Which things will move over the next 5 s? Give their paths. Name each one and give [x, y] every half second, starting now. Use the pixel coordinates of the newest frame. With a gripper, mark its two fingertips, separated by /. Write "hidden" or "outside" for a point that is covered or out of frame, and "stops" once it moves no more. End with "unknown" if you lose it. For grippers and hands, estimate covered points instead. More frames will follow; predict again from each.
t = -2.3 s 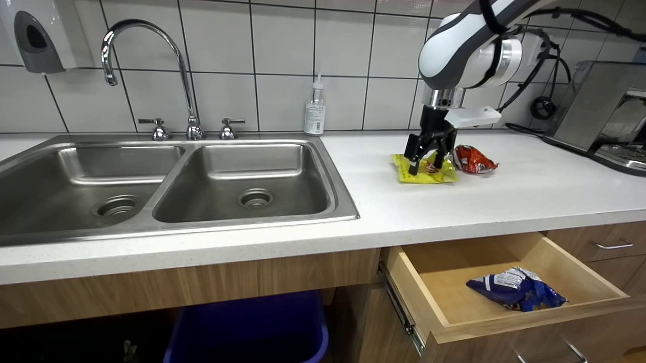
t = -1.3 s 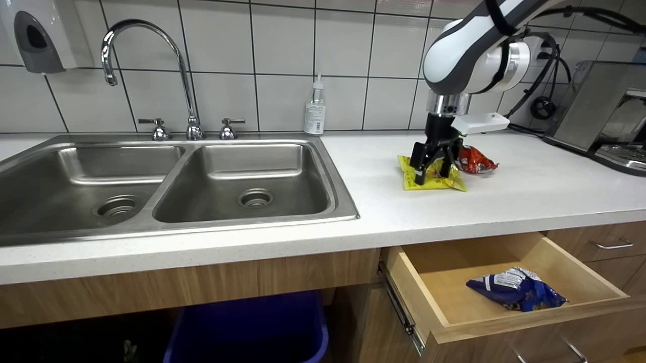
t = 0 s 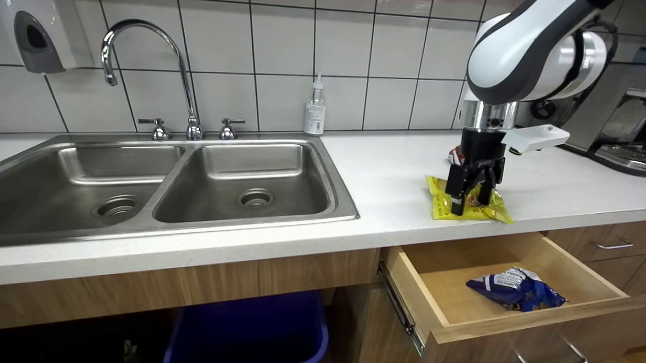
yellow chip bag: [468, 201] [478, 208] [478, 208] [478, 208] [478, 208] [479, 208] [480, 209] [484, 212] [488, 216] [489, 230] [487, 256]
gripper: [482, 204]/[459, 215] [500, 215]/[477, 228] [517, 223]/[494, 238] [512, 208]/[490, 223] [495, 194]/[472, 207] [474, 187]/[451, 198] [464, 191]/[441, 202] [463, 194]/[441, 204] [466, 200]/[444, 211] [476, 209]/[454, 221] [490, 224]/[469, 240]

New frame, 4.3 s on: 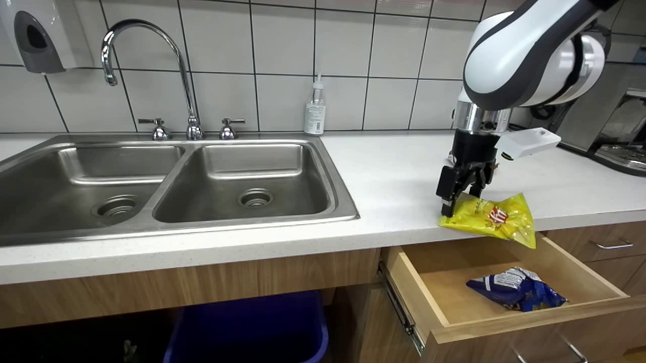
yellow chip bag: [490, 218] [488, 244] [486, 270] [484, 290] stops
gripper: [470, 204]/[448, 215] [483, 216]/[461, 230] [497, 229]/[477, 247] [504, 225]/[485, 244] [508, 218]/[487, 236] [508, 205]/[486, 220] [503, 184]/[480, 197] [497, 168]/[473, 178] [487, 155]/[463, 164] [477, 146]/[453, 154] [478, 138]/[454, 144]

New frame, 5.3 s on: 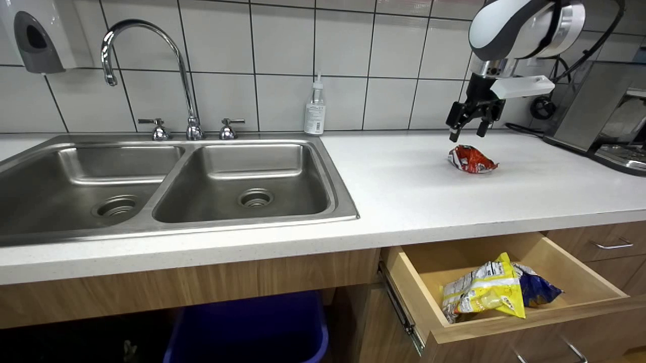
red Doritos bag: [472, 159] [472, 159] [472, 159] [472, 159] [472, 159] [472, 161] [472, 162] [473, 165] [479, 172] [485, 179] [494, 187]
gripper: [479, 136]/[455, 142] [479, 135]/[454, 139] [479, 140]/[455, 143] [478, 145]/[454, 148] [478, 149]/[454, 151] [476, 152]/[452, 153] [473, 157]/[449, 158] [473, 161]/[449, 161] [477, 167]/[452, 167] [485, 174]/[458, 174] [496, 180]/[469, 180]

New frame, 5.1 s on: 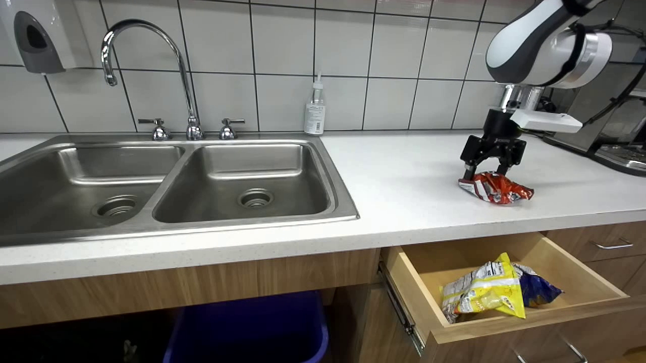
yellow chip bag: [484, 290] [484, 290] [484, 290] [484, 291] [482, 293] [474, 294] stops
red Doritos bag: [496, 189] [501, 196] [505, 205] [506, 218] [505, 236] [507, 262] [507, 264] [507, 264] [506, 265] stops
gripper: [497, 181]/[470, 181] [505, 188]/[477, 189] [508, 198]/[479, 200] [509, 209]/[480, 213] [512, 220]/[483, 227] [531, 236]/[501, 243] [543, 244]/[512, 252] [546, 246]/[514, 253] [534, 249]/[502, 256] [512, 253]/[482, 260] [506, 260]/[477, 267]

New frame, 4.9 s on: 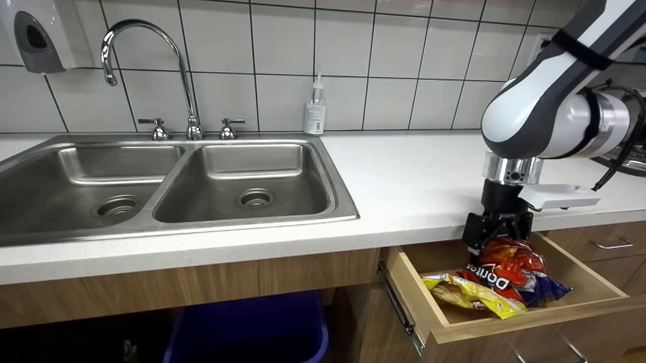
blue chip bag: [527, 287] [532, 290] [540, 292] [547, 293] stops
gripper: [506, 260]/[477, 266] [519, 271]/[489, 279] [537, 286]/[507, 295] [539, 276]/[509, 285] [545, 273]/[515, 283] [564, 283]/[534, 295] [590, 303]/[561, 319] [611, 325]/[582, 345] [617, 332]/[589, 352] [610, 331]/[582, 353] [598, 323]/[569, 347]

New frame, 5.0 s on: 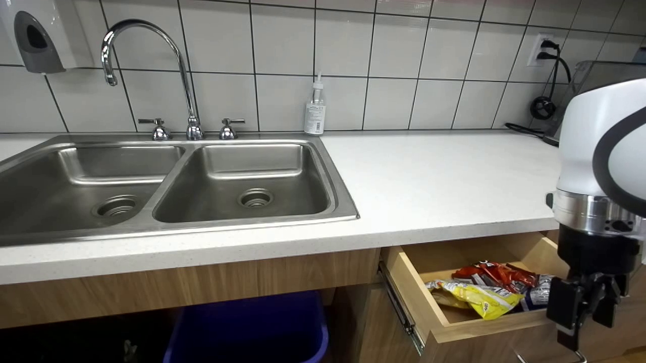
yellow chip bag: [473, 298] [469, 291] [463, 284] [456, 275] [449, 266] [443, 259] [439, 252] [435, 248] [432, 245] hidden hidden
red Doritos bag: [496, 278] [492, 273] [487, 267] [480, 259] [473, 252] [467, 245] [464, 241] hidden hidden hidden hidden
blue chip bag: [547, 293] [540, 288] [532, 281] [522, 272] [510, 263] [505, 259] hidden hidden hidden hidden hidden
wooden drawer: [507, 297] [502, 292] [496, 286] [488, 277] [479, 268] [472, 261] [467, 255] [462, 251] [459, 247] stops
gripper: [598, 323]/[569, 347] [593, 320]/[562, 342] [579, 310]/[545, 328] [566, 299]/[532, 315] [551, 287]/[517, 301] [538, 278]/[505, 290] [528, 269]/[495, 281] [520, 264]/[487, 274] [512, 257]/[479, 266] [509, 256]/[477, 265] [503, 256]/[472, 265]

